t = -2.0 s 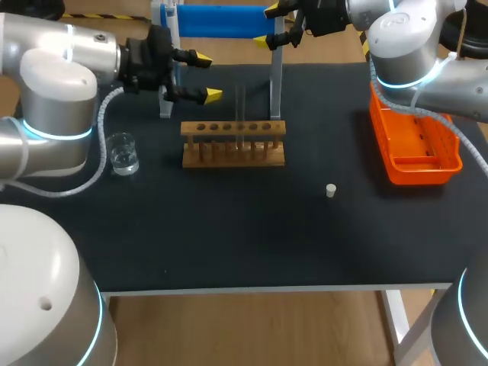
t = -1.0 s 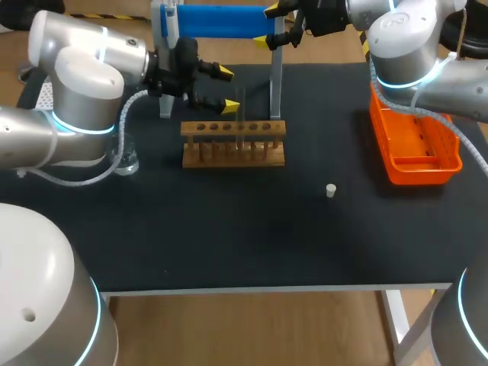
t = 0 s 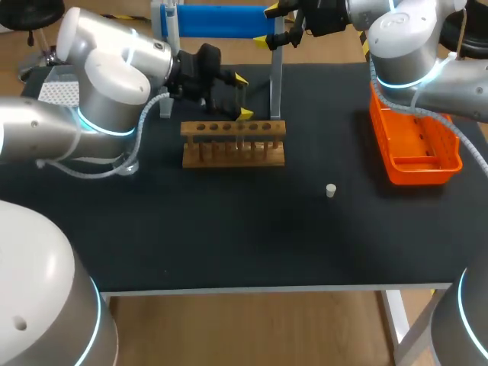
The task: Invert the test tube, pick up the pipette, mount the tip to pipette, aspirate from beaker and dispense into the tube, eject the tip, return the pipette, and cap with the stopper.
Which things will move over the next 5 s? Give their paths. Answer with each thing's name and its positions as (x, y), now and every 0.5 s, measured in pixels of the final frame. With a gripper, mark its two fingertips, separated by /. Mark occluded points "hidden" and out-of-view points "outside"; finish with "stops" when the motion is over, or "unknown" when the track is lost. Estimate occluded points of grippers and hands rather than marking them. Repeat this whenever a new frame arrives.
robot's right gripper: (253, 42)/(262, 17) (253, 42)/(262, 17) (253, 42)/(262, 17) (253, 42)/(262, 17) (253, 42)/(262, 17) (253, 42)/(262, 17) (253, 42)/(262, 17) (253, 42)/(262, 17) (258, 45)/(267, 20) (308, 93)/(318, 67) (337, 143)/(349, 115)

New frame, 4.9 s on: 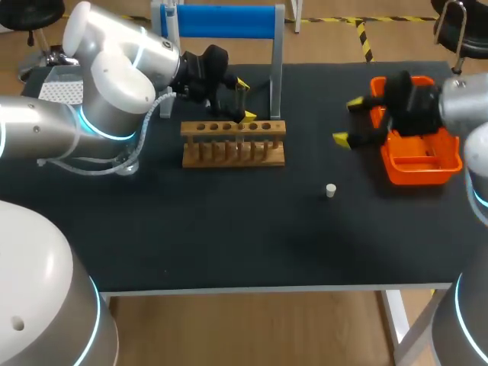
robot's right gripper: (333, 137)/(344, 110) (346, 149)/(359, 120) (346, 149)/(359, 120) (349, 167)/(362, 138) (336, 182)/(352, 156) (335, 187)/(347, 169) (335, 196)/(348, 177) (333, 194)/(343, 180) (331, 196)/(341, 182) (328, 199)/(338, 186) (326, 199)/(336, 185)

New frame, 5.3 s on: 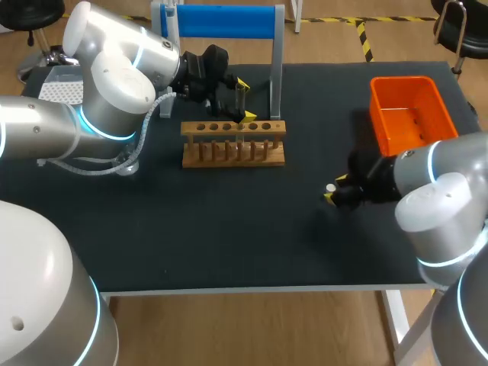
small white stopper: (331, 191) (331, 191) (331, 191) (331, 191) (329, 191) (324, 168) (319, 145) (314, 122) (309, 114) (284, 95) (261, 82)
robot's right gripper: (325, 198)/(334, 185) (323, 195)/(333, 183) (322, 195)/(330, 185) (322, 195)/(330, 185) (325, 192)/(329, 188) (319, 181)/(323, 177) (302, 134)/(305, 129) (309, 124)/(311, 119) (310, 121)/(312, 116) (281, 98)/(282, 92) (256, 84)/(256, 79)

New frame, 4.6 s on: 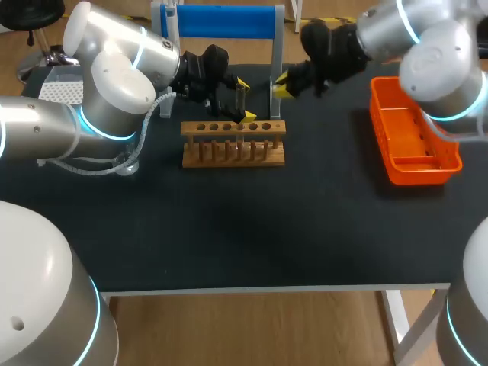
small white stopper: (278, 91) (257, 79) (248, 75) (244, 77) (241, 78) (240, 77) (239, 78) (240, 80) (240, 82) stops
robot's right gripper: (275, 94)/(275, 89) (254, 81)/(254, 77) (244, 78)/(245, 73) (238, 78)/(238, 73) (237, 81)/(237, 77) (236, 78)/(236, 74) (235, 80)/(235, 75) (235, 81)/(235, 76) (235, 82)/(236, 77) (236, 87)/(236, 82) (238, 90)/(238, 85)

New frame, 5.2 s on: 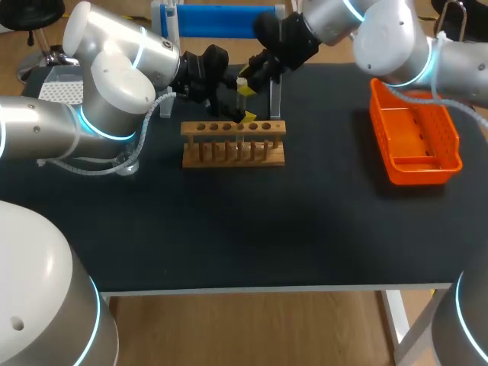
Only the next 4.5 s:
robot's right gripper: (238, 93)/(239, 80) (247, 94)/(246, 69) (247, 84)/(246, 69) (247, 72)/(247, 72) (241, 76)/(241, 76) (233, 75)/(233, 75) (231, 78)/(231, 78) (232, 81)/(232, 81) (234, 76)/(234, 75) (247, 82)/(247, 65)

